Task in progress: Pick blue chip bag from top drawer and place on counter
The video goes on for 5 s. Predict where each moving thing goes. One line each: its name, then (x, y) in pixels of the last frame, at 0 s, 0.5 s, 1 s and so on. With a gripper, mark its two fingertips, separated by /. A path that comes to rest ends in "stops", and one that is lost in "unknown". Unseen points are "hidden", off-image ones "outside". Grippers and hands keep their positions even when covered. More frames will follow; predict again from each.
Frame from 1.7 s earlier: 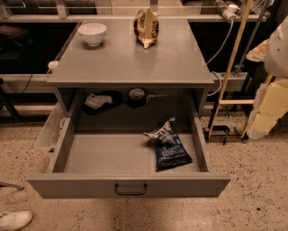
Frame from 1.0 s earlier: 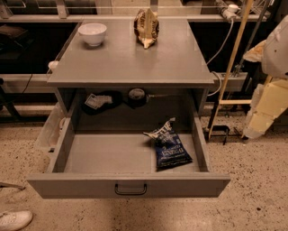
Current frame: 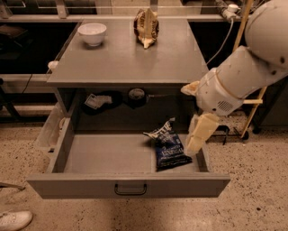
blue chip bag: (169, 147) (169, 147) (169, 147) (169, 147) (169, 147) (169, 147) (169, 147) (170, 145) (171, 149) (172, 150) (175, 144)
robot gripper: (189, 153)/(182, 90) (165, 152)/(159, 92) (158, 150)/(154, 94) (159, 144)/(157, 92) (159, 132)/(159, 86) (162, 143)/(161, 100) (166, 150)/(162, 110) (165, 155)/(163, 117) (162, 152)/(161, 123) (162, 145)/(161, 127) (165, 137)/(164, 125)

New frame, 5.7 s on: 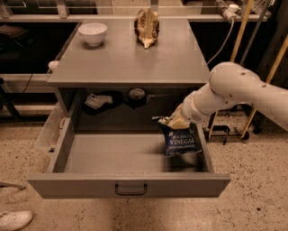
blue chip bag: (178, 136) (193, 110) (195, 96) (185, 96) (184, 95) (188, 63) (184, 45) (177, 34) (174, 28) (181, 28) (197, 24)
robot gripper: (169, 126)/(168, 121) (182, 98)/(180, 93) (183, 85)/(182, 81) (172, 89)/(172, 84) (172, 88)/(172, 83) (173, 54)/(173, 49) (169, 36)/(170, 30) (164, 24)/(164, 19) (162, 18)/(162, 13) (170, 17)/(170, 12) (189, 14)/(188, 9)

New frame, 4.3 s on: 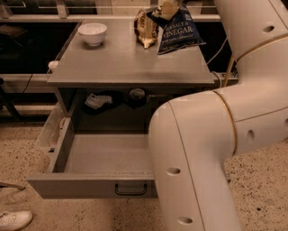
blue chip bag: (176, 29) (191, 25) (200, 29) (200, 39) (188, 50) (181, 56) stops
robot gripper: (164, 18)/(164, 14) (182, 15)/(182, 10) (193, 18)/(192, 14) (193, 28)/(192, 23) (182, 40)/(182, 35) (175, 47)/(175, 42) (175, 47)/(175, 42) (174, 49)/(176, 40) (171, 54)/(179, 33) (169, 57)/(184, 25) (170, 54)/(186, 14)

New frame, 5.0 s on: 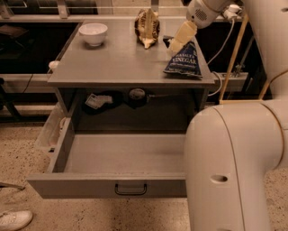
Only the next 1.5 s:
robot gripper: (170, 54)/(186, 14) (167, 47)/(181, 3) (167, 46)/(184, 0) (169, 50)/(191, 0)

